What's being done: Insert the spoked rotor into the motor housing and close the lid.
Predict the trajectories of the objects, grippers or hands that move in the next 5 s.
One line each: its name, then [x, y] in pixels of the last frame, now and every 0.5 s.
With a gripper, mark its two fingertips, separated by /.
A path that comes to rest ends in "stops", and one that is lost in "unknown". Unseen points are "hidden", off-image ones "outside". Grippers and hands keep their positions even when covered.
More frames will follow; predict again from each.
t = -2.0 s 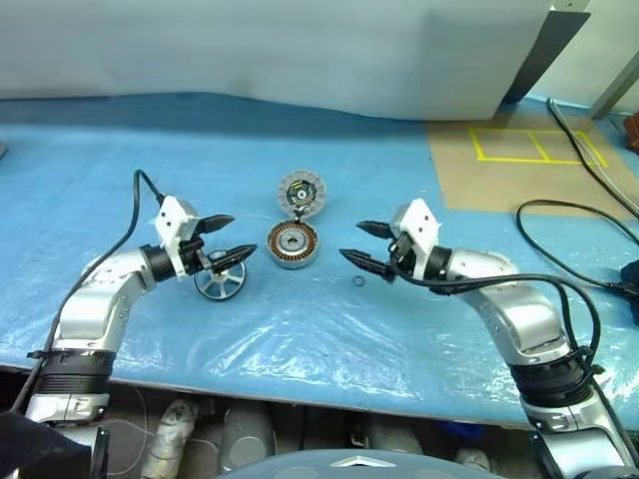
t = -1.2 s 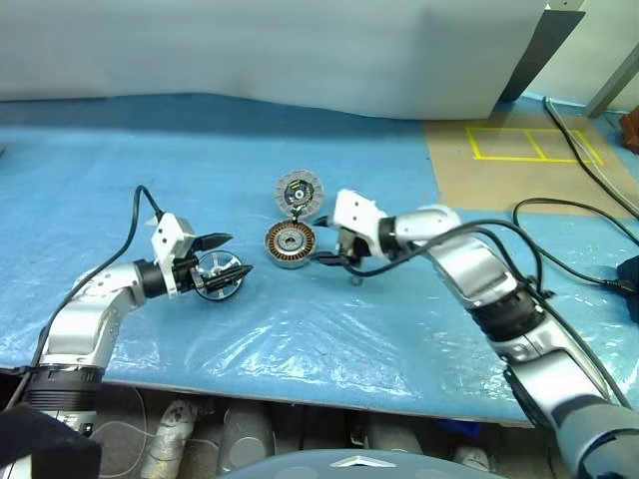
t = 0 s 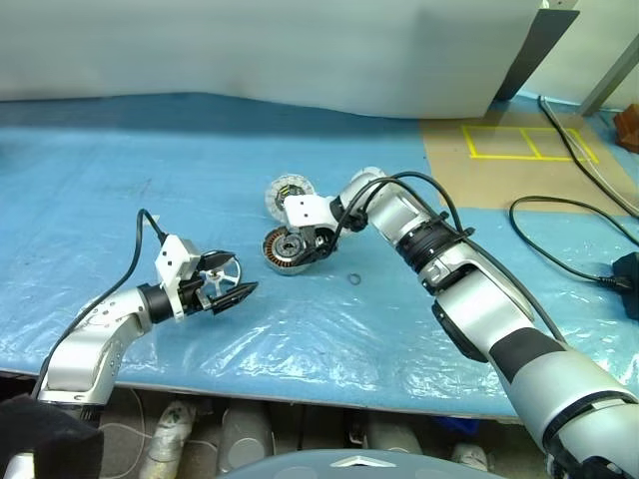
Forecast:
motor housing with copper coils: [288, 250] [287, 250] [285, 251] [285, 253] [293, 260] [302, 268] [307, 272] stops
round gray motor lid: [291, 198] [291, 198] [289, 198] [286, 200] [292, 206] [298, 213] [302, 217] stops
small metal washer: [354, 278] [354, 278] [352, 278] [351, 278] [353, 279] [356, 280] [357, 280] [357, 280] [358, 280] [346, 273] [324, 268]
left gripper: [236, 255]/[259, 283] [238, 256]/[261, 284] [242, 253]/[265, 282] [248, 255]/[272, 284] [252, 257]/[274, 287] [255, 259]/[276, 290] [259, 262]/[278, 294] [261, 257]/[278, 291] [261, 260]/[278, 293] [262, 261]/[278, 296] [263, 263]/[278, 301]
right gripper: [289, 230]/[290, 265] [288, 228]/[291, 265] [288, 237]/[294, 272] [286, 240]/[295, 273] [303, 239]/[311, 276] [319, 238]/[328, 279] [343, 245]/[339, 286] [363, 260]/[349, 291] [365, 268]/[354, 287] [350, 267]/[345, 278] [329, 260]/[325, 271]

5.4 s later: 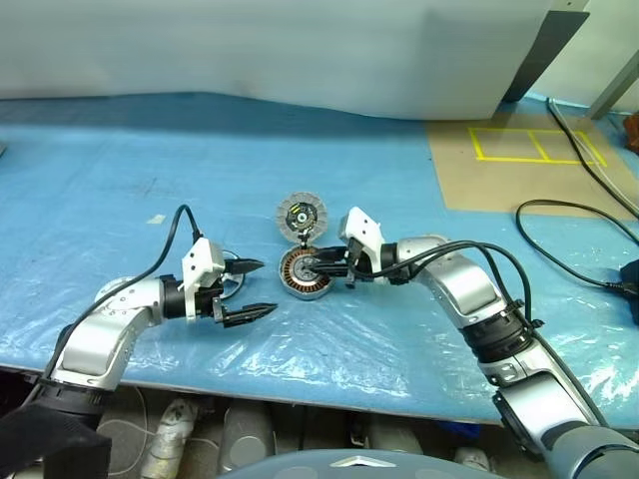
right gripper: [312, 254]/[309, 266] [310, 256]/[308, 268] [310, 258]/[307, 270] [310, 255]/[306, 275] [310, 252]/[305, 280] [306, 249]/[299, 279] [299, 252]/[296, 265] [298, 258]/[296, 266] [297, 265]/[295, 270] [294, 267]/[293, 272] [289, 265]/[287, 270]

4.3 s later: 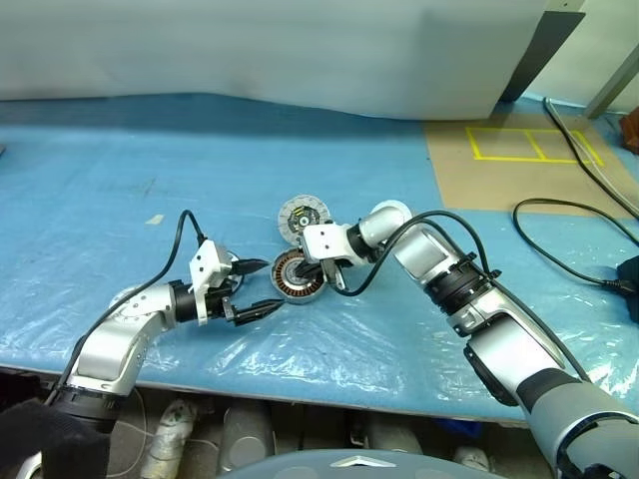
left gripper: [270, 262]/[285, 300] [270, 263]/[285, 301] [270, 264]/[285, 302] [271, 264]/[286, 302] [253, 263]/[269, 300] [234, 256]/[250, 293] [214, 232]/[226, 272] [211, 229]/[210, 274] [221, 253]/[207, 297] [231, 264]/[221, 299] [231, 264]/[224, 291]
right gripper: [297, 268]/[296, 273] [291, 266]/[289, 271] [285, 263]/[283, 268] [280, 254]/[277, 259] [283, 253]/[280, 258] [287, 256]/[285, 261] [297, 260]/[294, 265] [309, 251]/[307, 256] [318, 252]/[316, 257] stops

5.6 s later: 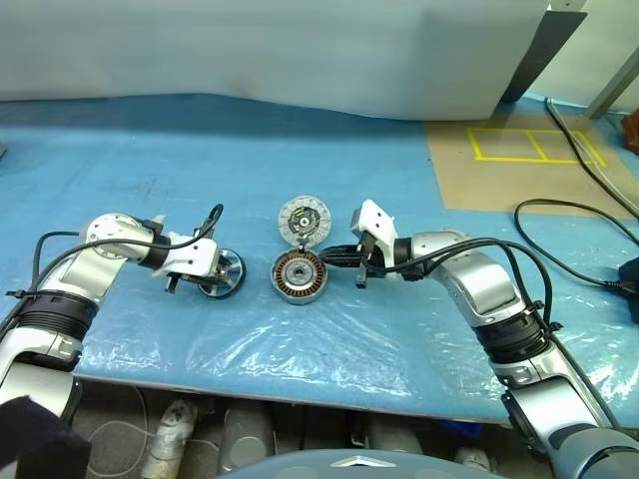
motor housing with copper coils: [300, 277] [302, 277] [306, 276] [308, 276] stops
spoked rotor: [220, 274] [224, 275] [263, 263] [285, 260] [299, 261] [304, 258] [308, 259] [308, 266] [315, 274] stops
left gripper: [231, 264]/[228, 282] [234, 265]/[231, 284] [268, 249]/[265, 270] [289, 246]/[286, 266] [302, 247]/[300, 266] [307, 243]/[305, 262] [311, 243]/[309, 262] [313, 252]/[309, 270] [318, 247]/[310, 276] [304, 232]/[305, 259] [289, 221]/[296, 245]
right gripper: [321, 252]/[318, 257] [321, 252]/[318, 257] [336, 234]/[332, 238] [345, 231]/[342, 235] [354, 238]/[351, 242] [359, 259]/[356, 264] [362, 275]/[359, 280] [363, 268]/[360, 273] [364, 263]/[361, 268] [326, 257]/[323, 262] [299, 265]/[296, 269]

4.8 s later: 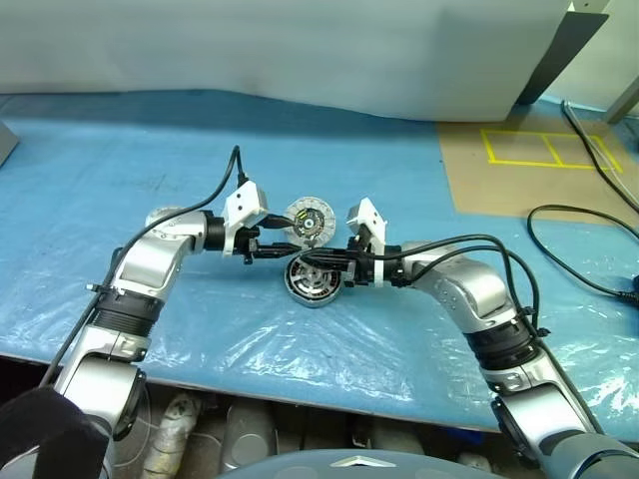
round gray motor lid: [310, 223] [306, 223] [305, 223] [305, 223] [307, 222] [313, 222] [329, 230] [329, 251] [327, 268] [328, 274] [321, 273]
left gripper: [297, 223]/[302, 249] [292, 218]/[297, 242] [294, 215]/[300, 239] [276, 190]/[283, 205] [270, 176]/[275, 182] [300, 204]/[303, 210] [340, 204]/[345, 209] [328, 221]/[332, 228] [303, 231]/[307, 238] [289, 251]/[292, 255] [289, 255]/[292, 259]
right gripper: [303, 253]/[301, 258] [297, 246]/[294, 251] [299, 247]/[296, 251] [313, 246]/[309, 250] [333, 240]/[330, 244] [355, 249]/[352, 253] [388, 227]/[384, 231] [380, 234]/[374, 244] [357, 248]/[350, 267] [334, 247]/[325, 290] [328, 254]/[320, 293]

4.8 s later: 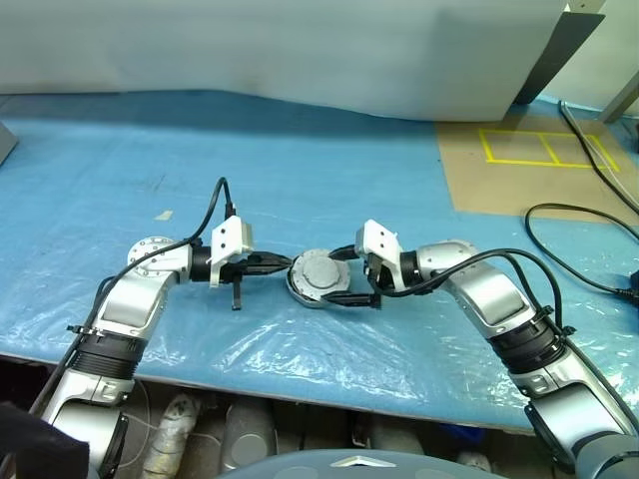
motor housing with copper coils: [315, 280] [310, 279] [307, 275] [300, 270] [290, 262] [283, 258] [281, 259] [275, 257] [270, 251] stops
round gray motor lid: [321, 273] [321, 272] [314, 267] [305, 262] [293, 255] [288, 250] [284, 251] [273, 248] [267, 244] [264, 242] [262, 242]
left gripper: [291, 259]/[293, 263] [288, 247]/[291, 251] [289, 241]/[292, 245] [292, 240]/[296, 244] [291, 240]/[294, 244] [291, 226]/[294, 230] [274, 195]/[278, 199] [268, 193]/[272, 196] [268, 195]/[272, 198] [268, 195]/[272, 199] [267, 187]/[272, 191]
right gripper: [329, 254]/[321, 296] [326, 253]/[319, 288] [321, 249]/[312, 282] [312, 244]/[301, 274] [302, 237]/[288, 266] [296, 231]/[282, 259] [292, 234]/[280, 261] [284, 231]/[268, 256] [278, 229]/[261, 252] [279, 224]/[263, 243] [269, 195]/[252, 217]

